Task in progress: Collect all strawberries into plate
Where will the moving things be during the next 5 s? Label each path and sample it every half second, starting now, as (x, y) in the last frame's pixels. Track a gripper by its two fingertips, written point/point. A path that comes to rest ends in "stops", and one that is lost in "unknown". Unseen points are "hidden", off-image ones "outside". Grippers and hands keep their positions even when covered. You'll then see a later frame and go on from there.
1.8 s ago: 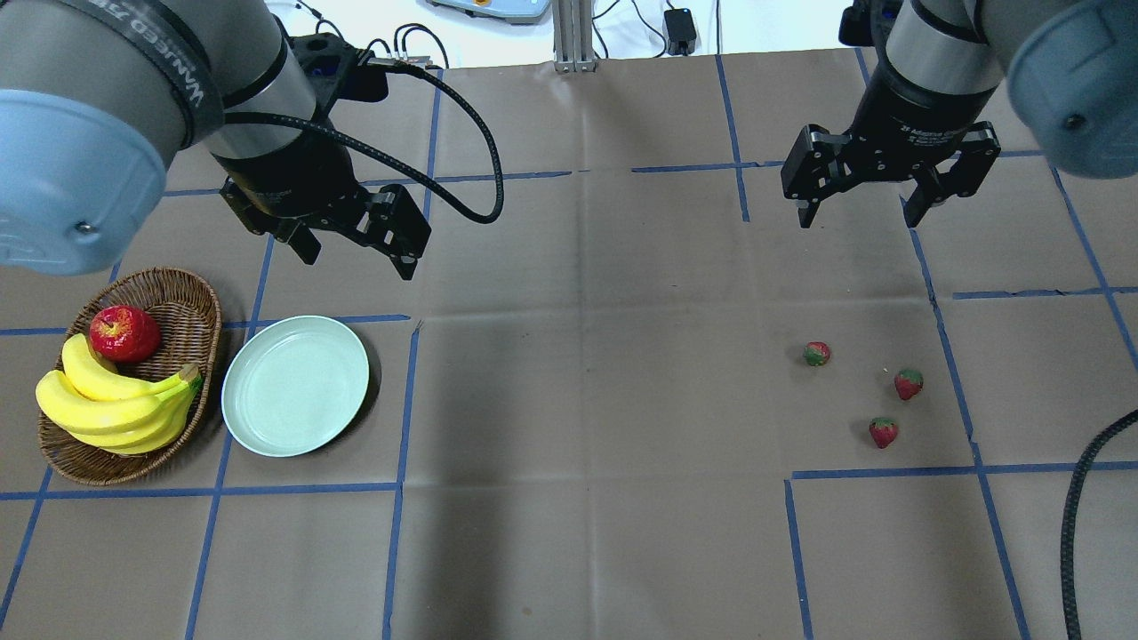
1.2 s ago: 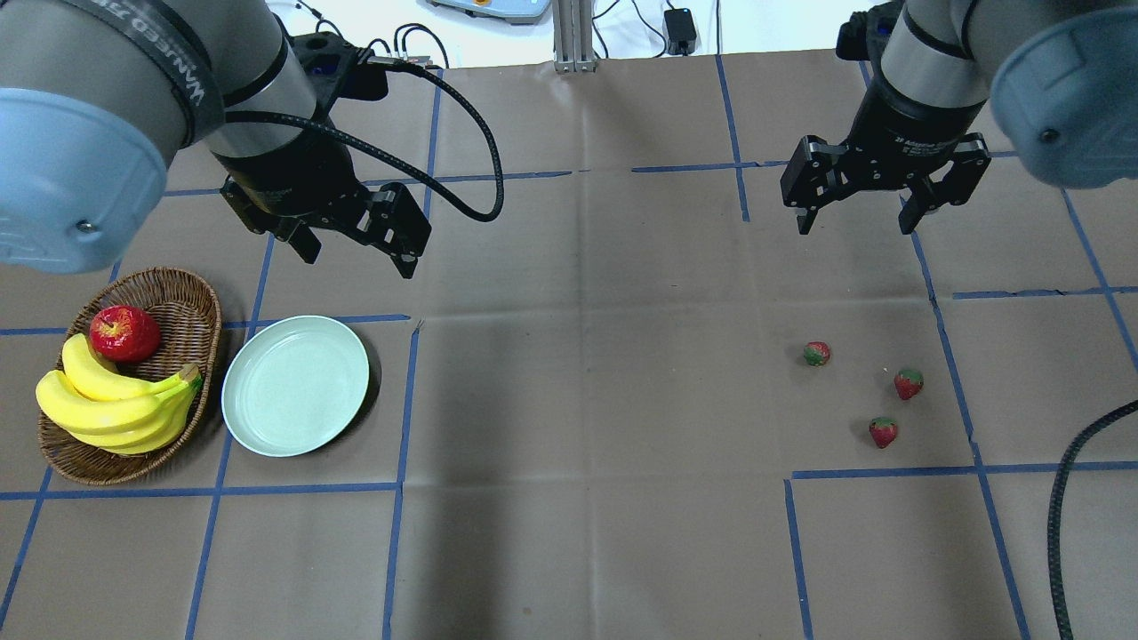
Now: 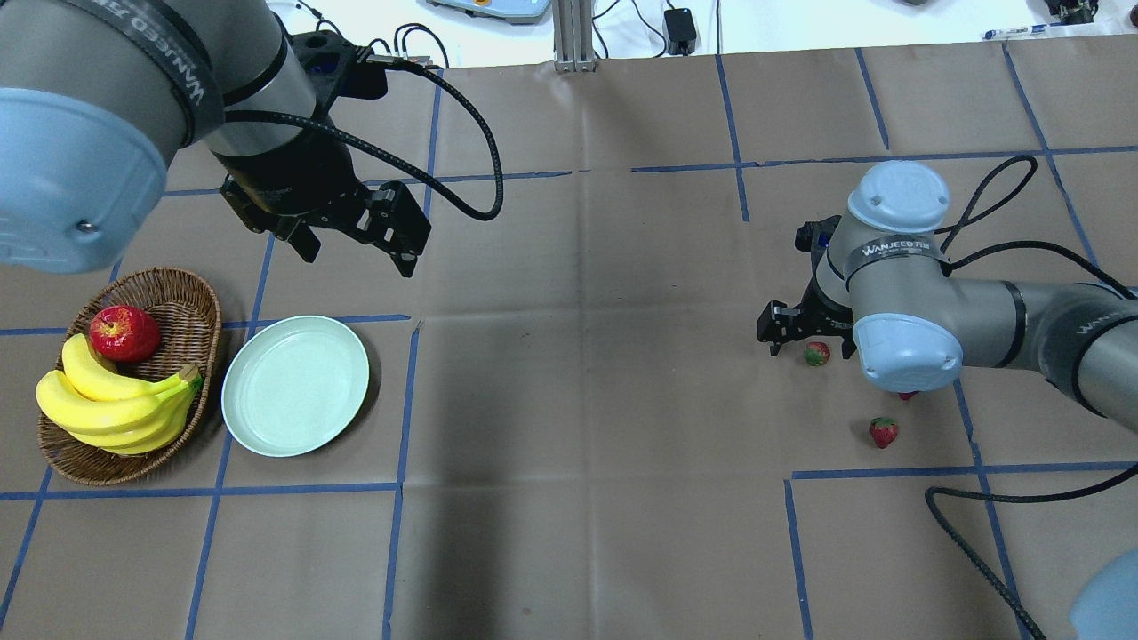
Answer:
red strawberry: (816, 354) (816, 354) (809, 344) (813, 323) (788, 272) (652, 274) (594, 282) (584, 293) stops
robot's left gripper: (319, 257)/(408, 269) (319, 257)/(408, 269) (320, 257)/(408, 270) (320, 258)/(408, 270) (320, 258)/(408, 271) (320, 258)/(408, 270) (319, 258)/(408, 270) (319, 258)/(407, 270) (319, 257)/(407, 270) (309, 254)/(397, 265) (350, 277)/(427, 284)
robot's right gripper: (776, 348)/(842, 352) (778, 349)/(841, 353) (791, 346)/(823, 347) (799, 323)/(823, 325) (781, 268)/(805, 269) (643, 275)/(666, 275) (569, 281)/(590, 282) (557, 294)/(593, 296) (568, 276)/(632, 280) (674, 241)/(748, 242) (797, 306)/(874, 305)

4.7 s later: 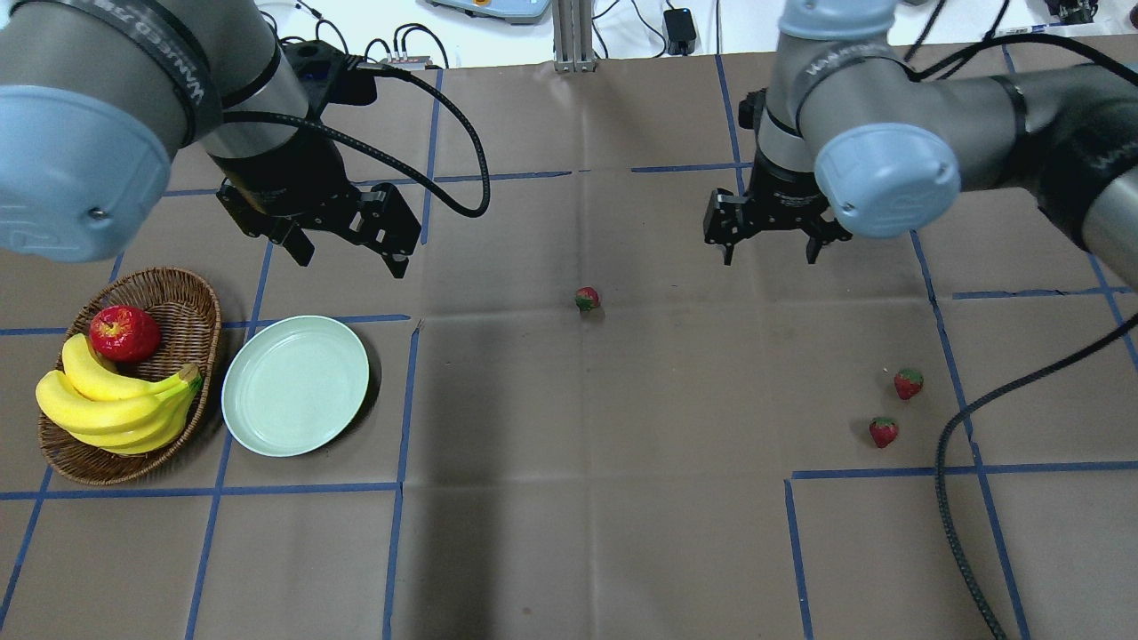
red strawberry: (587, 299) (587, 299) (587, 299) (587, 299) (587, 299) (587, 299) (558, 290) (520, 277) hidden hidden (277, 407)
red strawberry: (884, 430) (884, 430) (884, 430) hidden (884, 430) (882, 432) (887, 417) (895, 397) (877, 344) (812, 276) (633, 270)
robot's left gripper: (314, 261)/(400, 271) (381, 273)/(453, 280) (476, 266)/(540, 270) (519, 275)/(579, 280) (543, 290)/(599, 294) (554, 297)/(604, 299) (563, 299)/(596, 301) (551, 280)/(571, 282) (403, 305)/(424, 312) (292, 384)/(312, 391) (259, 387)/(301, 401)
robot's right gripper: (725, 257)/(801, 256) (826, 341)/(902, 339) (851, 421)/(922, 419) (846, 440)/(913, 440) (851, 430)/(909, 429) (859, 425)/(900, 425) (865, 429)/(892, 429) (872, 411)/(896, 411) (882, 337)/(907, 336) (802, 265)/(826, 265) (621, 267)/(644, 267)

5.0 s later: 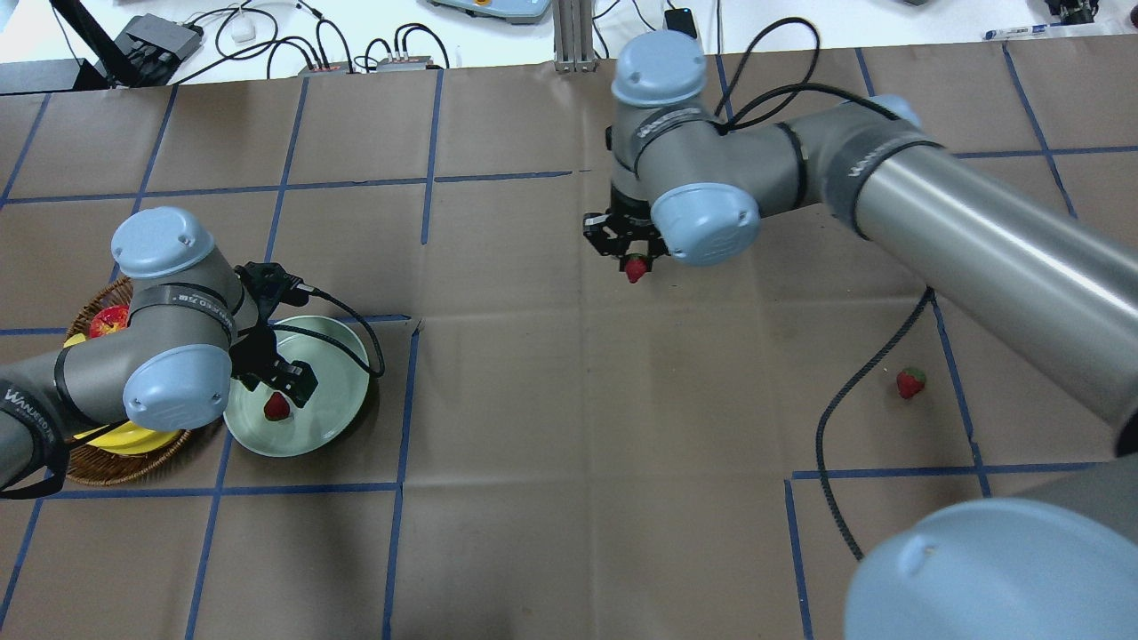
red strawberry: (277, 407) (267, 399) stops
red strawberry: (635, 268) (606, 288) (579, 306) (576, 306) (576, 306) (576, 306) (576, 306) (565, 300) (553, 295) (487, 297) (350, 340)
red strawberry: (909, 382) (909, 382) (909, 382) (909, 382) (909, 382) (909, 382) (909, 382) (910, 379) (911, 375) (903, 348) (818, 293)
robot's left gripper: (262, 389)/(301, 402) (257, 369)/(315, 386) (282, 354)/(342, 366) (320, 338)/(384, 344) (403, 325)/(467, 321) (514, 291)/(573, 289) (542, 295)/(597, 294) (545, 300)/(595, 300) (561, 300)/(581, 299) (475, 289)/(496, 294) (313, 339)/(333, 348)
robot's right gripper: (631, 264)/(654, 264) (569, 296)/(590, 297) (559, 295)/(598, 298) (594, 252)/(661, 258) (757, 238)/(832, 239) (888, 311)/(959, 307) (883, 372)/(950, 368) (880, 386)/(940, 383) (895, 383)/(918, 383) (908, 347)/(932, 346) (859, 274)/(884, 274)

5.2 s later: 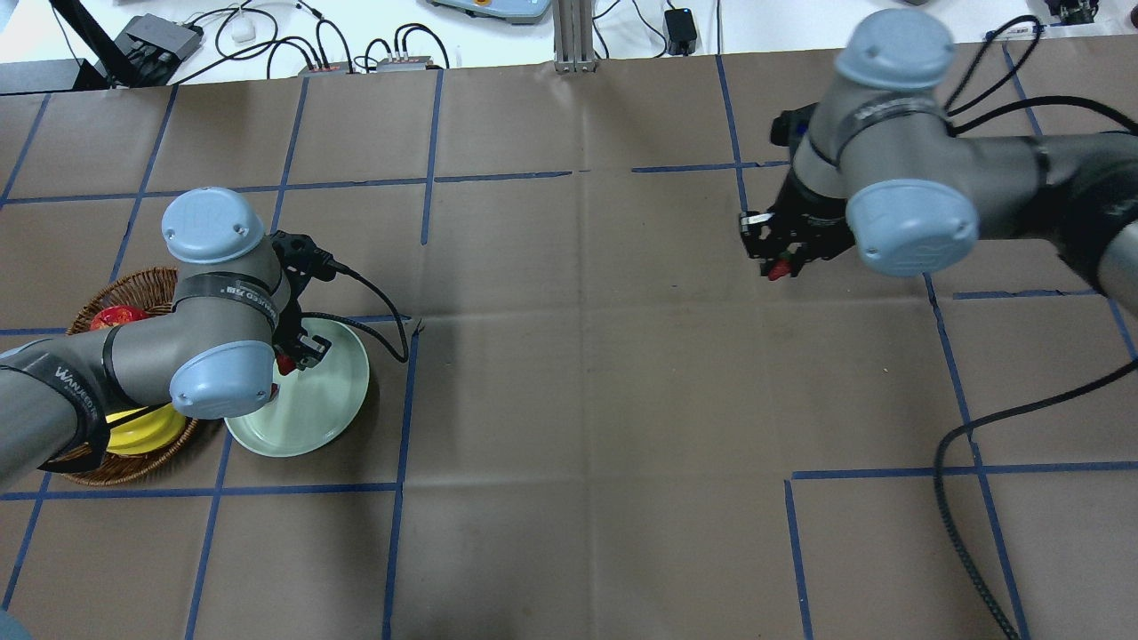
red strawberry: (777, 267) (684, 282) (592, 297) (574, 300) (574, 300) (574, 300) (574, 300) (574, 300) (569, 296) hidden hidden
robot's left gripper: (284, 355)/(304, 363) (270, 350)/(322, 372) (298, 346)/(349, 363) (318, 337)/(376, 347) (388, 325)/(449, 329) (488, 301)/(548, 303) (527, 306)/(585, 307) (542, 300)/(594, 300) (558, 299)/(582, 299) (517, 284)/(537, 287) (361, 336)/(382, 345)
robot's right gripper: (770, 268)/(795, 269) (600, 287)/(622, 289) (565, 303)/(586, 306) (563, 272)/(613, 280) (681, 211)/(759, 218) (790, 224)/(884, 220) (803, 254)/(903, 249) (799, 268)/(898, 263) (801, 265)/(899, 259) (813, 260)/(912, 253) (813, 259)/(912, 253)

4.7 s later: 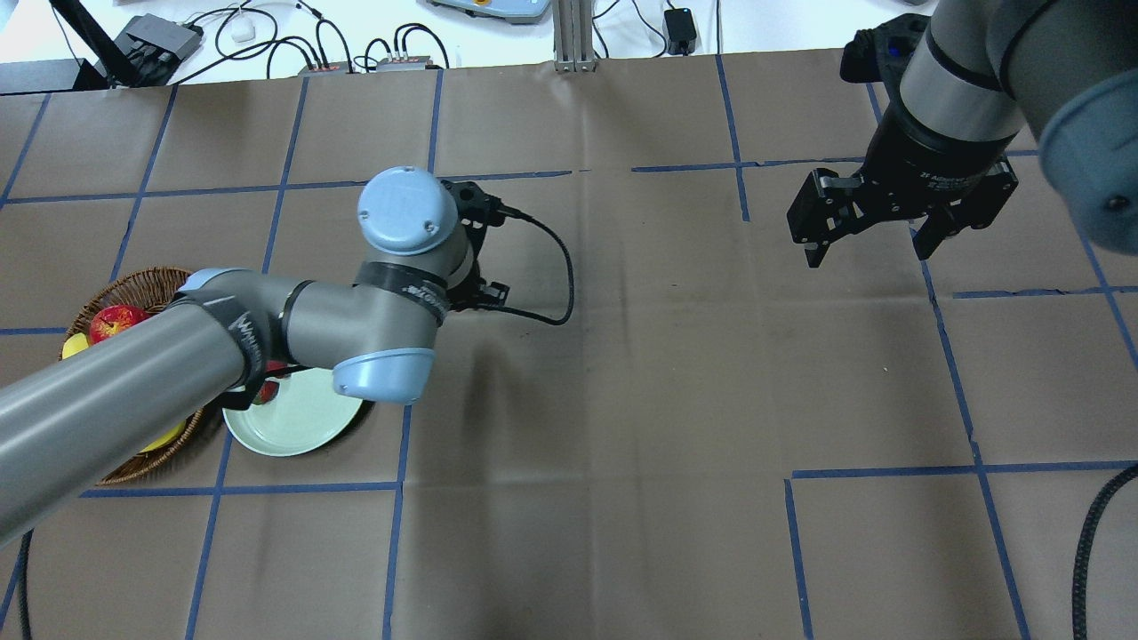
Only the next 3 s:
robot's left gripper: (459, 296)/(479, 303) (320, 359)/(340, 369) (291, 377)/(321, 390) (279, 362)/(341, 378) (290, 328)/(368, 337) (315, 312)/(405, 319) (319, 308)/(408, 315)

